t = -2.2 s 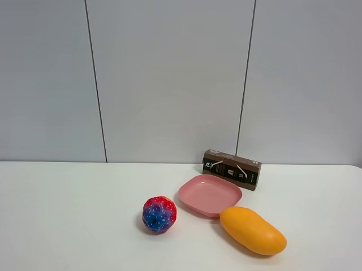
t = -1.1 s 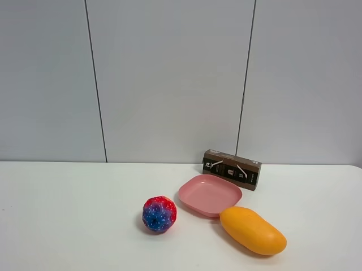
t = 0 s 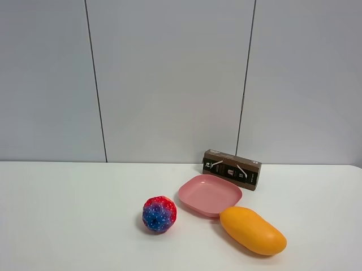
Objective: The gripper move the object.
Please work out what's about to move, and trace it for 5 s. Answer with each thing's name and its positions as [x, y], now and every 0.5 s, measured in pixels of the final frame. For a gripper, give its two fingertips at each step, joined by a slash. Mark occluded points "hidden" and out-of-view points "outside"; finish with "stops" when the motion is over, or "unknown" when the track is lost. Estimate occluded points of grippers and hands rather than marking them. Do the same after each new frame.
black robot gripper: outside outside outside [52, 34]/[87, 45] [138, 101]/[166, 113] [171, 121]/[208, 129] [171, 145]/[206, 156] [172, 170]/[204, 183] [172, 183]/[202, 197] [174, 186]/[201, 200] [179, 190]/[197, 198]

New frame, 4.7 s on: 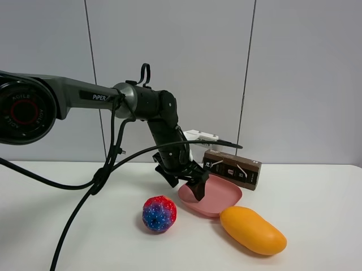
pink square plate: [210, 195] [210, 195] [210, 197] [212, 195] [213, 184] [211, 175] [185, 149] [141, 149] [108, 157] [98, 181] [89, 204]
black robot gripper: [174, 187]/[201, 200] [182, 191]/[195, 197] [187, 193]/[191, 194] [188, 186]/[191, 187] [189, 173]/[192, 174] [188, 161]/[191, 162] [162, 135]/[165, 136] [116, 137]/[119, 138] [82, 147]/[84, 147] [70, 172]/[73, 173] [59, 197]/[62, 198]

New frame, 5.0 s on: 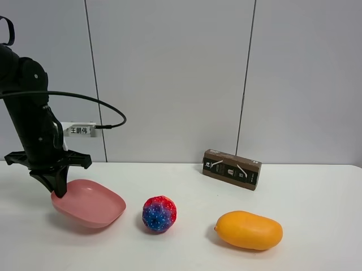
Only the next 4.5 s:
pink square plate: [88, 203] [92, 216] stops
black robot gripper: [59, 196]/[62, 196] [55, 211]/[60, 212] [53, 204]/[58, 205] [18, 99]/[44, 100] outside outside outside outside outside outside

